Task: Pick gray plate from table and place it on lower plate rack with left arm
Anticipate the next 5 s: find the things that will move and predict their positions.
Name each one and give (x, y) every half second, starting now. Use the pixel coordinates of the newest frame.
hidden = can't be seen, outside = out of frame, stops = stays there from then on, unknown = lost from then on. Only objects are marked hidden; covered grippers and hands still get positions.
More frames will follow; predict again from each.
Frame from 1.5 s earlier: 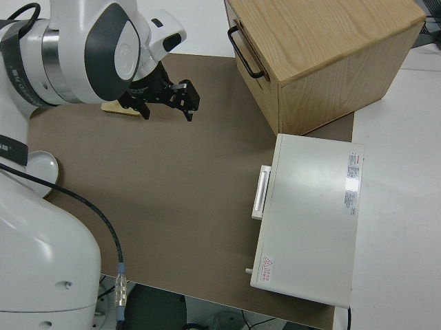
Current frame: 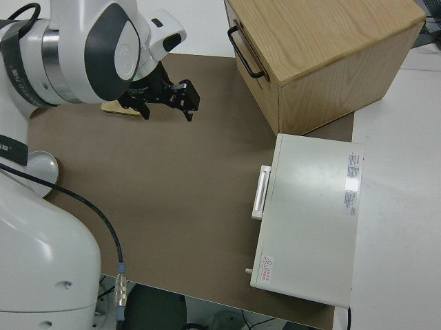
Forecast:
gray plate: (35, 175) (35, 175) (35, 175) (35, 175) (36, 173) (37, 170) (35, 165) (30, 159) hidden hidden hidden

